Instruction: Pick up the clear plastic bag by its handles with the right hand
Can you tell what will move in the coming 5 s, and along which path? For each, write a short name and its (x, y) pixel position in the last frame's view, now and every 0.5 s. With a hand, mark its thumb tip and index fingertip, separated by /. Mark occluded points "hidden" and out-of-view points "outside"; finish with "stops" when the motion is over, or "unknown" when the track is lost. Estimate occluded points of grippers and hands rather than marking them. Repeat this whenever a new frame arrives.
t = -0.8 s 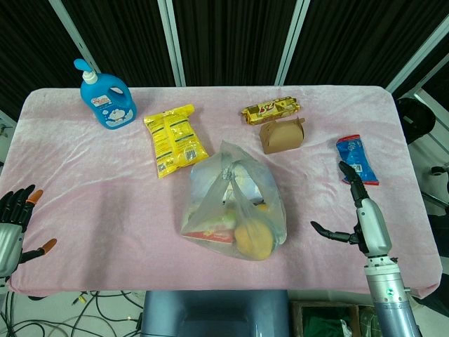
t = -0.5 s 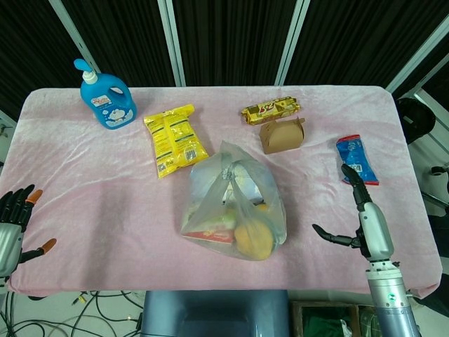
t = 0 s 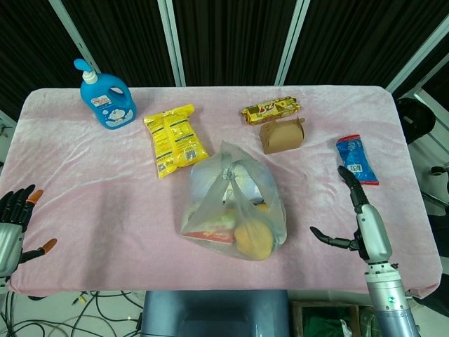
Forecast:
clear plastic bag of groceries: (234, 206) (234, 206) (234, 206) (234, 206) (233, 205) (232, 204) (232, 204) (233, 206) (233, 205) (232, 207) (225, 202)
left robot hand: (55, 239)/(42, 190) (57, 240)/(43, 190) (58, 240)/(46, 191) (60, 242)/(48, 192) (61, 243)/(49, 193) (62, 244)/(51, 194) (62, 244)/(50, 194) (62, 244)/(50, 194) (63, 245)/(52, 195) stops
right robot hand: (310, 227)/(339, 167) (290, 234)/(306, 179) (255, 235)/(260, 189) (236, 220)/(241, 177) (224, 222)/(232, 178) (216, 219)/(226, 176) (210, 213)/(218, 170) (198, 216)/(203, 173) (190, 208)/(194, 172) (204, 185)/(213, 187) (194, 163)/(202, 165)

